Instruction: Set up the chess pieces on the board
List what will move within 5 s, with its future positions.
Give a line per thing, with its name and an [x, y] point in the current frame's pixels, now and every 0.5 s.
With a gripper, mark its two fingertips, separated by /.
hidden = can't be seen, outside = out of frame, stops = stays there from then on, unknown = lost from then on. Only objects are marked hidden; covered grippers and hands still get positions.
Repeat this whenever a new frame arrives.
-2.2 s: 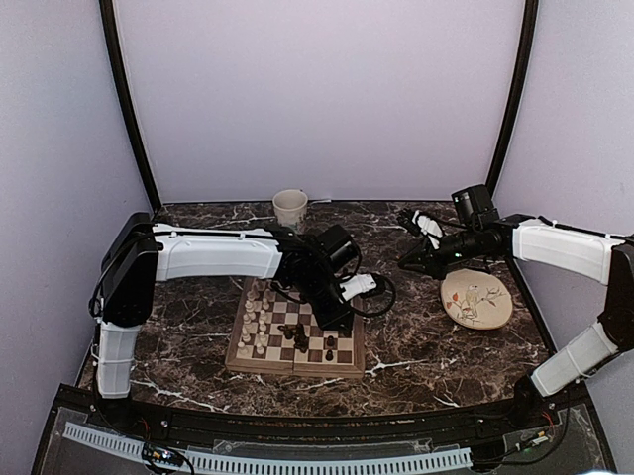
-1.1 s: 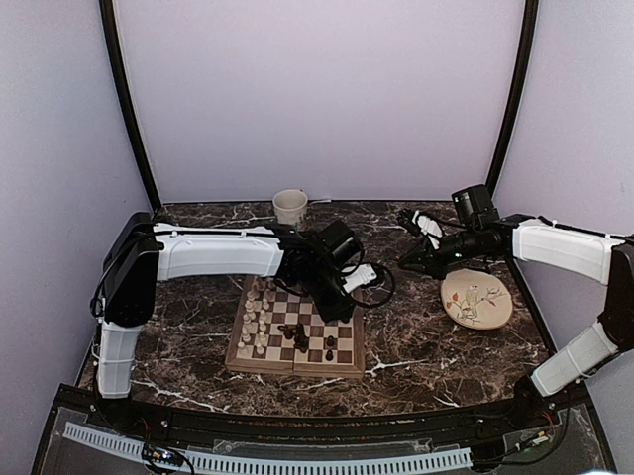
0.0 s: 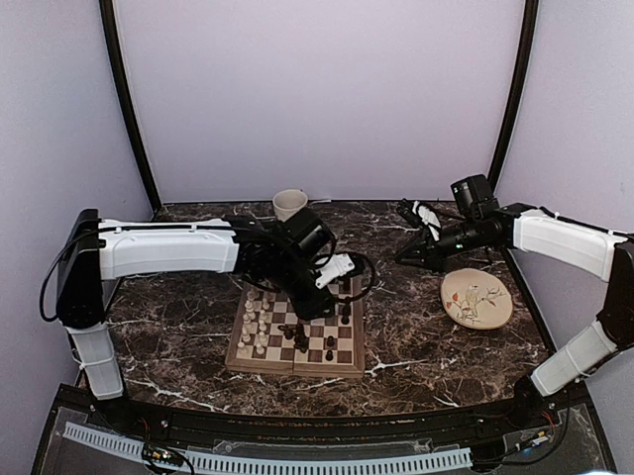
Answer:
tall black chess piece: [328, 313] [333, 302] [345, 287] [353, 286] [355, 287] [353, 278] [348, 267] [340, 260] [337, 256] [341, 260] [346, 264]
robot's left gripper: [324, 299]/[331, 314] [321, 277]/[329, 298] [333, 270]/[336, 299] [346, 273]/[346, 296] [346, 281]/[346, 297] [343, 281]/[343, 291] [327, 273]/[331, 281] [329, 256]/[334, 261] [330, 254]/[334, 259] [323, 254]/[335, 266] [270, 213]/[294, 221]
robot's right gripper: [396, 260]/[397, 256] [358, 270]/[357, 267] [347, 289]/[345, 288] [346, 292]/[345, 291] [347, 293]/[345, 292] [348, 293]/[345, 291] [364, 244]/[363, 239] [344, 248]/[344, 243] [337, 253]/[336, 251] [336, 253]/[336, 252] [351, 261]/[352, 259]

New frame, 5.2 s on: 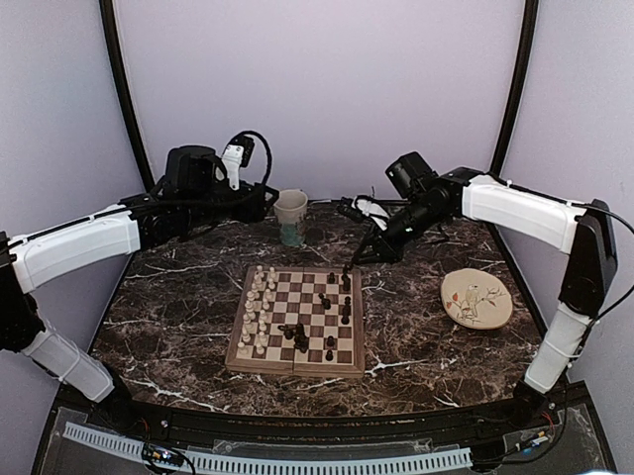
tall black chess piece: [349, 266] [340, 305] [341, 325] stops
black chess piece: [299, 330] [299, 330] [299, 330] [299, 330] [299, 330] [299, 330] [299, 330] [299, 330] [299, 330] [299, 328] [300, 314]
slender black chess piece: [286, 328] [286, 328] [286, 328] [286, 328] [286, 328] [286, 328] [286, 328] [286, 328] [286, 328] [289, 326] [308, 315]
robot's left gripper: [255, 190]/[278, 196] [230, 212]/[251, 215] [229, 206]/[250, 209] [232, 206]/[252, 210] [234, 207]/[254, 210] [236, 208]/[255, 212] [234, 209]/[255, 212] [219, 205]/[241, 208] [206, 230]/[228, 235] [207, 235]/[229, 240] [227, 243]/[243, 248]
robot's right gripper: [354, 262]/[355, 259] [339, 309]/[339, 305] [342, 325]/[341, 321] [344, 329]/[343, 325] [345, 332]/[344, 328] [346, 331]/[345, 324] [339, 327]/[339, 312] [309, 308]/[310, 295] [298, 326]/[300, 314] [300, 331]/[301, 324] [299, 310]/[300, 307]

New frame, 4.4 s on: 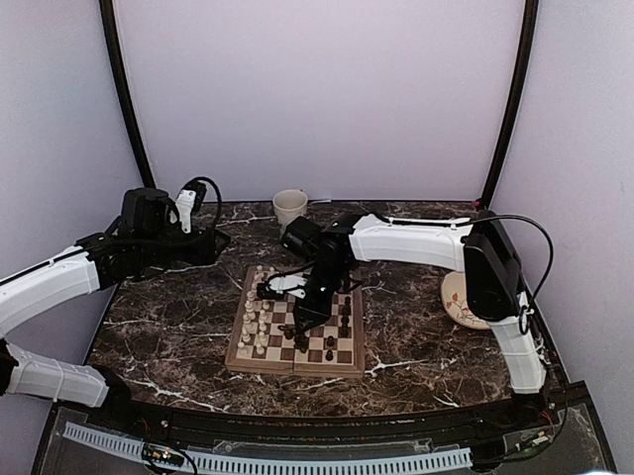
black chess piece: [299, 330] [300, 317] [298, 299] [333, 311] [347, 340] stops
slender black chess piece: [286, 328] [305, 313] [325, 329] [336, 335] stops
robot's left gripper: [207, 234]/[229, 239] [225, 242]/[242, 247] [235, 261]/[249, 264] [238, 240]/[253, 245] [240, 240]/[255, 246] [239, 242]/[255, 248] [242, 245]/[257, 251] [251, 251]/[264, 258] [252, 252]/[266, 260] stops
robot's right gripper: [299, 331]/[301, 322] [300, 316]/[301, 313] [299, 296]/[300, 293] [335, 310]/[335, 307] [348, 341]/[348, 337] [345, 340]/[345, 337] [346, 343]/[345, 330] [344, 317]/[345, 302] [340, 320]/[341, 305] [341, 314]/[342, 299] [346, 320]/[346, 310]

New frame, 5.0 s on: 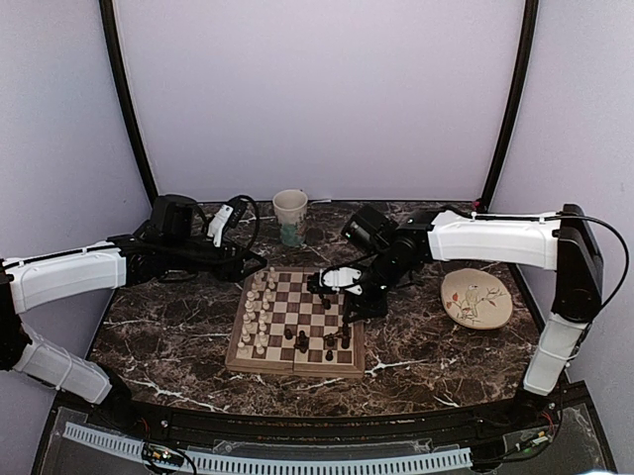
tall black chess piece: [344, 329] [344, 329] [343, 328] [331, 318] [325, 310] [322, 303] [341, 304] [346, 313] [345, 321] [344, 326] [343, 328]
slender black chess piece: [336, 335] [336, 335] [332, 335] [325, 329] [325, 323] [322, 311] stops
robot's left gripper: [252, 256]/[266, 264] [253, 257]/[266, 264] [254, 258]/[267, 266] [259, 268]/[272, 276] [257, 282]/[271, 292] [272, 292]/[283, 305] [288, 283]/[301, 295] [293, 289]/[306, 298] stops
robot's right gripper: [346, 321]/[346, 311] [346, 329]/[346, 317] [340, 326]/[341, 321] [330, 315]/[330, 311] [323, 306]/[324, 303] [321, 303]/[321, 300] [341, 299]/[341, 295] [349, 311]/[349, 307] [346, 322]/[347, 317] [345, 325]/[345, 320] [342, 329]/[342, 322]

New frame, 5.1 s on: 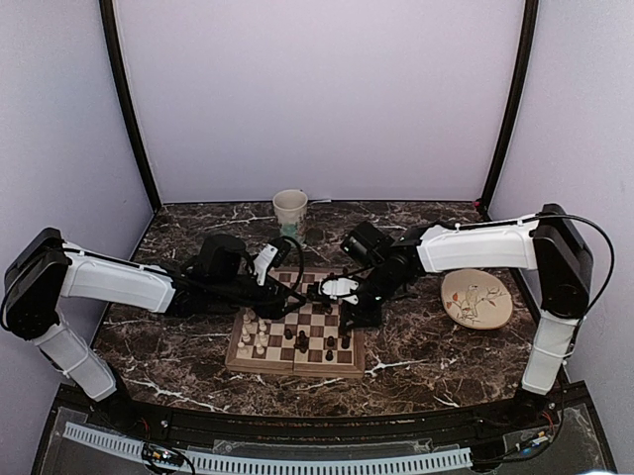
robot's left gripper: [291, 292]/[304, 302] [290, 295]/[303, 304] [270, 282]/[285, 290] [262, 278]/[277, 285] [261, 278]/[277, 285] [260, 278]/[276, 285] [257, 271]/[272, 278] [252, 272]/[268, 279] [272, 291]/[285, 292] [282, 290]/[290, 287] [288, 288]/[292, 286]
robot's right gripper: [342, 329]/[343, 321] [338, 320]/[339, 309] [323, 300]/[325, 292] [322, 311]/[323, 303] [324, 316]/[325, 307] [318, 316]/[319, 311] [312, 313]/[312, 308] [290, 298]/[290, 294] stops

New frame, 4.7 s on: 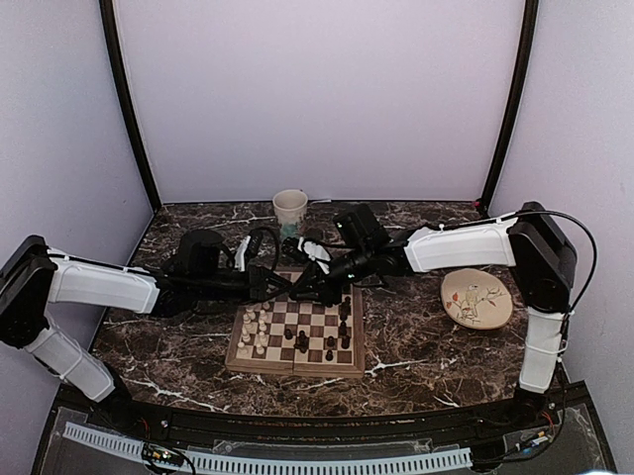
black chess piece: [290, 291] [290, 291] [298, 288] [309, 291] [320, 293] [335, 287] [344, 286] [345, 292] stops
robot's left gripper: [284, 288]/[290, 286] [289, 288]/[291, 287] [290, 282]/[292, 282] [298, 286]/[301, 287] [316, 294]/[318, 296] [335, 277]/[338, 279] [345, 278]/[347, 280] [347, 281]/[349, 283] [348, 285]/[352, 289] [349, 282]/[356, 289] [330, 258]/[341, 269]
robot's right gripper: [292, 296]/[292, 293] [292, 296]/[293, 293] [295, 298]/[298, 286] [329, 279]/[332, 266] [373, 278]/[378, 266] [380, 270]/[386, 258] stops

